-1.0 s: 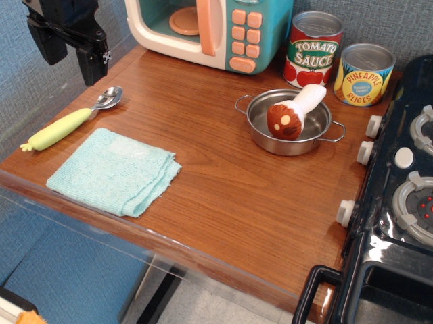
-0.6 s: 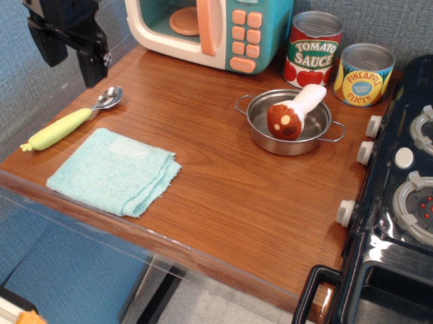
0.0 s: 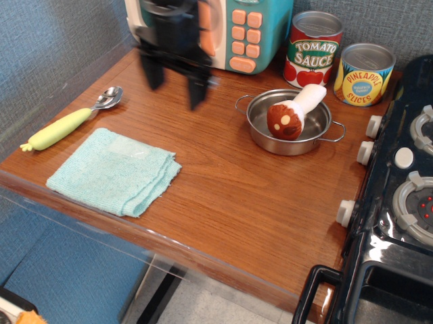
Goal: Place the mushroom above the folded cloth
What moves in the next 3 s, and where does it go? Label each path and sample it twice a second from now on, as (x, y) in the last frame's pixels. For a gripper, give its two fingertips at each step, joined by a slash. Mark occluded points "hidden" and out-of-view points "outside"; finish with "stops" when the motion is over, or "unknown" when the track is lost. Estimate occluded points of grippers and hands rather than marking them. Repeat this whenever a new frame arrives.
plush mushroom: (293, 113) (293, 113) (291, 113) (262, 90) (217, 51) (163, 63) (155, 88)
black robot gripper: (156, 86)/(196, 108) (242, 97)/(282, 118) (259, 114)/(298, 132) (237, 93)/(264, 106) (197, 53)/(214, 63) (140, 68)/(158, 77) (123, 78)/(157, 92)

